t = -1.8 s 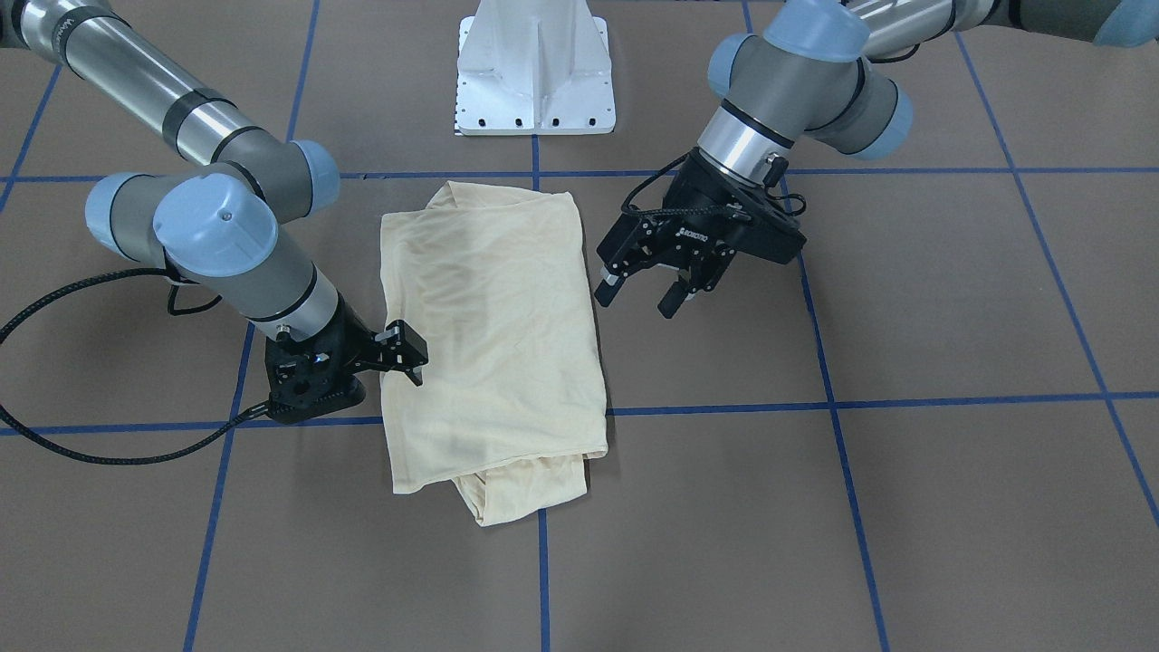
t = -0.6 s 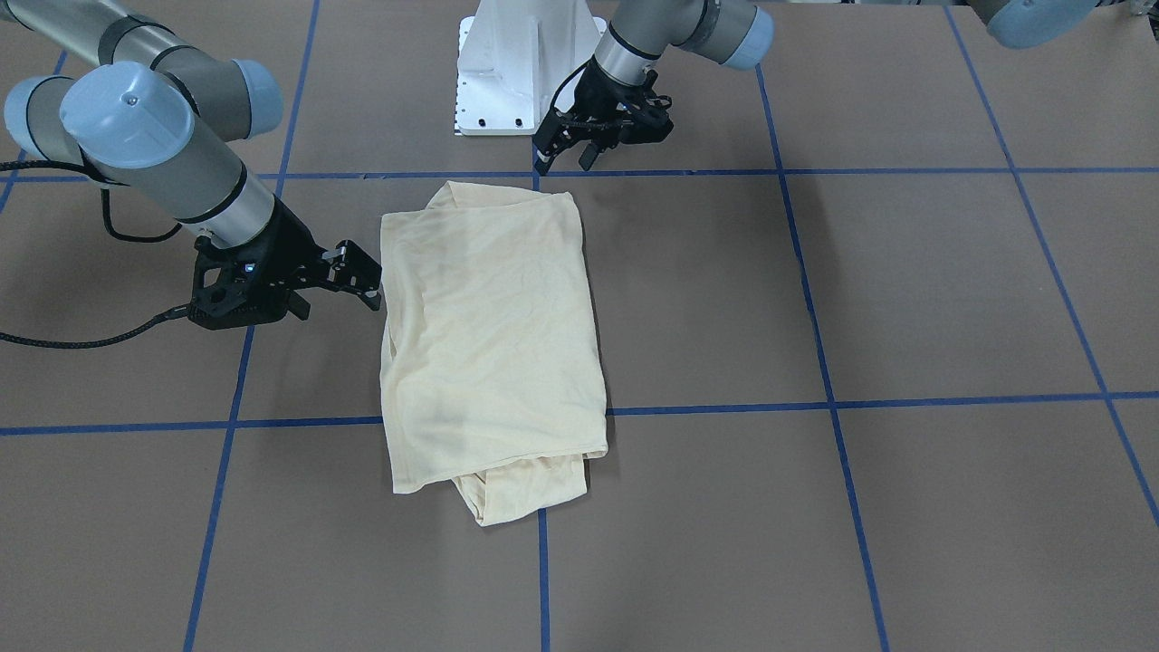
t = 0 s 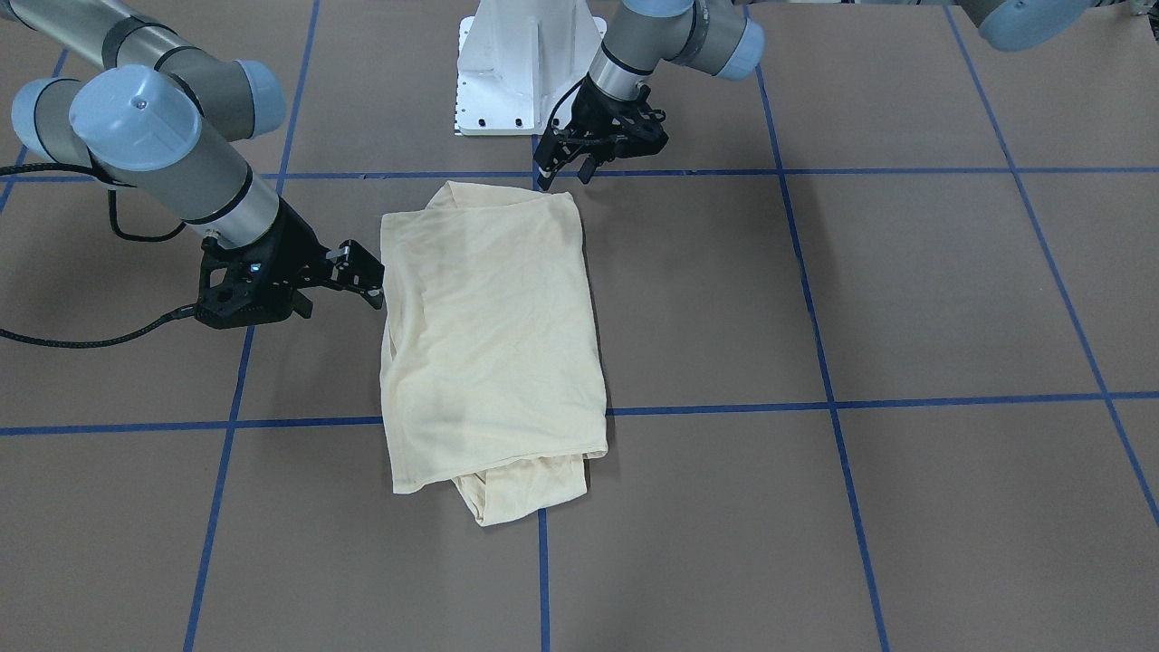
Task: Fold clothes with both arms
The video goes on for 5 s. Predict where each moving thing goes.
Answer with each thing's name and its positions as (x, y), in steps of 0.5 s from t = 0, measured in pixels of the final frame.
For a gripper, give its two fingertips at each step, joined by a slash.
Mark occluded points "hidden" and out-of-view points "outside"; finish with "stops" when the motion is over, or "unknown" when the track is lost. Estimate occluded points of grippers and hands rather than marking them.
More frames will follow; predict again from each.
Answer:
robot's left gripper: (579, 184)/(542, 189) (579, 191)/(543, 196) (575, 195)/(540, 201) (569, 197)/(540, 202) (560, 201)/(546, 203) (560, 209)/(552, 210) (572, 211)/(548, 216) (574, 207)/(544, 213) (578, 191)/(548, 197) (582, 198)/(552, 205) (584, 203)/(554, 211)

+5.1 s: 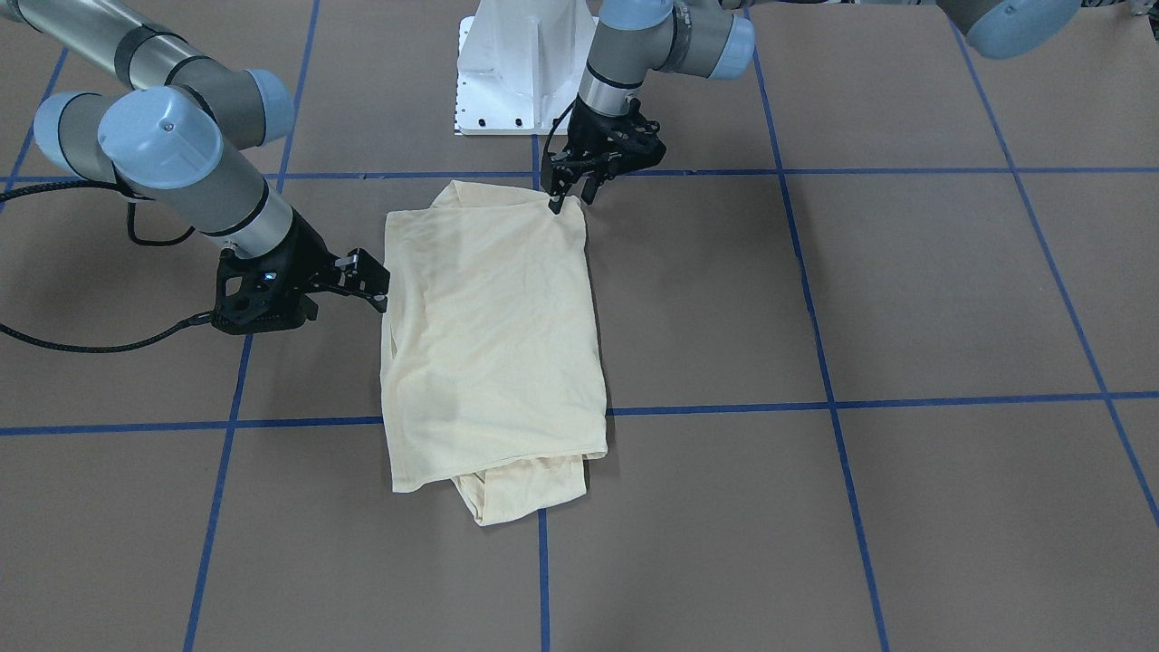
robot's left gripper: (583, 204)/(553, 212) (577, 210)/(546, 218) (571, 211)/(548, 217) (557, 211)/(556, 212) (552, 200)/(551, 200) (560, 204)/(559, 204) (557, 198)/(556, 198) stops
robot's right gripper: (383, 309)/(319, 316) (381, 309)/(318, 316) (382, 308)/(318, 315) (380, 307)/(317, 314) (423, 281)/(366, 275) (457, 242)/(406, 225) (458, 215)/(408, 195) (458, 218)/(408, 198) (458, 221)/(409, 201) (459, 220)/(413, 202) (449, 218)/(427, 209)

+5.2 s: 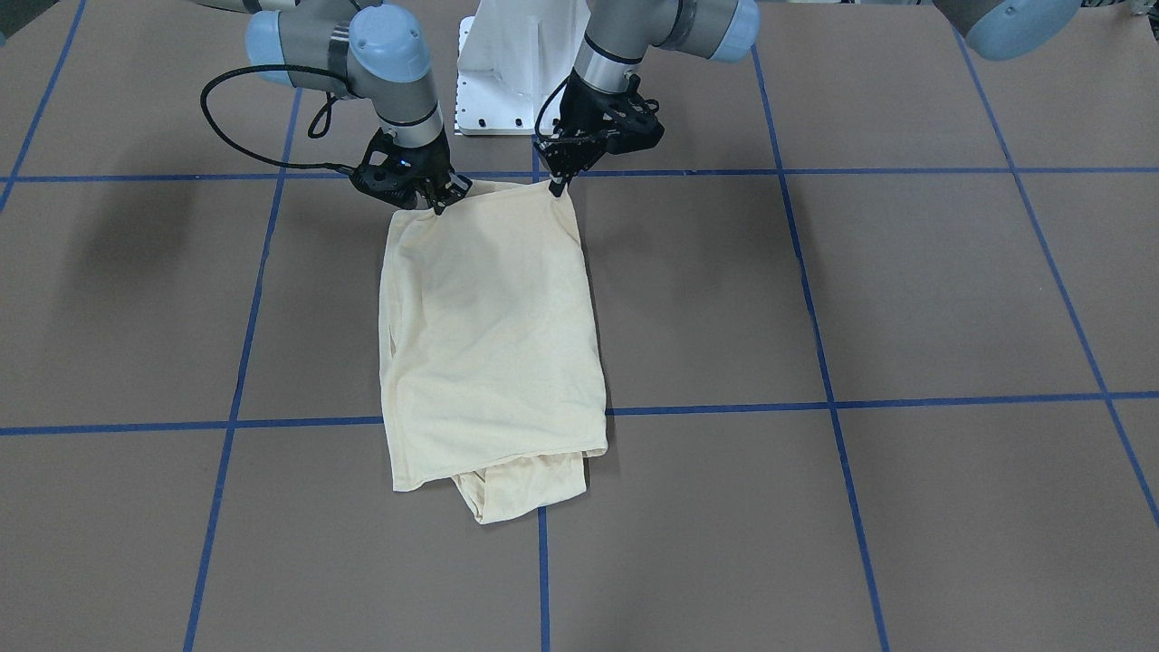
cream-coloured garment: (493, 342) (493, 327) (494, 305) (494, 283) (494, 295) (495, 310) (498, 328) (501, 346) stops
robot's left gripper: (555, 195)/(554, 196) (554, 191)/(553, 192) (552, 170)/(551, 170) (548, 132)/(547, 132) (554, 138)/(553, 138) (566, 236)/(565, 236) (587, 327)/(585, 327) (583, 342)/(582, 342) (580, 355)/(569, 356) (673, 355)/(619, 360) (784, 344)/(719, 347)
robot's right gripper: (441, 213)/(437, 212) (444, 206)/(441, 205) (438, 186)/(435, 185) (444, 149)/(442, 148) (420, 186)/(418, 185) (414, 267)/(411, 266) (438, 341)/(436, 340) (449, 366)/(447, 365) (457, 371)/(438, 364) (482, 346)/(422, 337) (550, 286)/(487, 292)

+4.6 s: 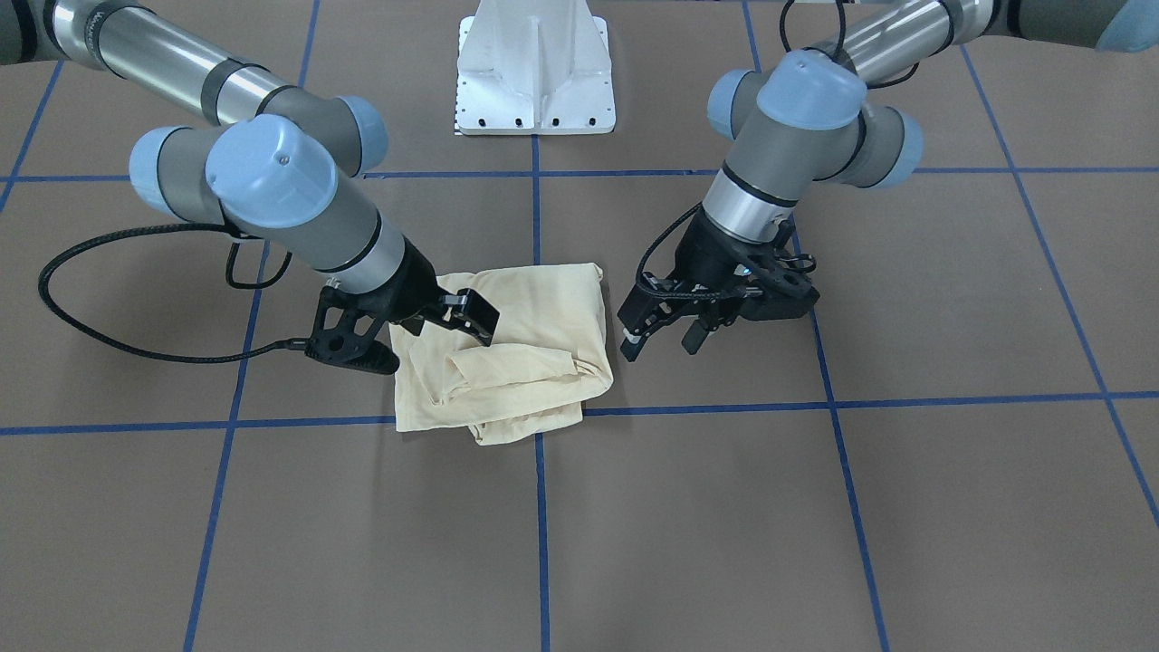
robot's left gripper: (686, 352)/(628, 357) (794, 345)/(729, 348) (829, 350)/(762, 353) (841, 349)/(775, 353) (846, 340)/(781, 344) (854, 325)/(787, 325) (937, 324)/(865, 321) (1034, 349)/(952, 339) (1113, 399)/(1029, 395) outside/(1146, 393) outside
robot's right gripper: (489, 338)/(428, 330) (553, 284)/(490, 291) (560, 316)/(498, 326) (564, 387)/(500, 397) (553, 456)/(484, 468) (494, 483)/(416, 497) (365, 462)/(280, 474) (187, 419)/(97, 430) (67, 390)/outside outside outside

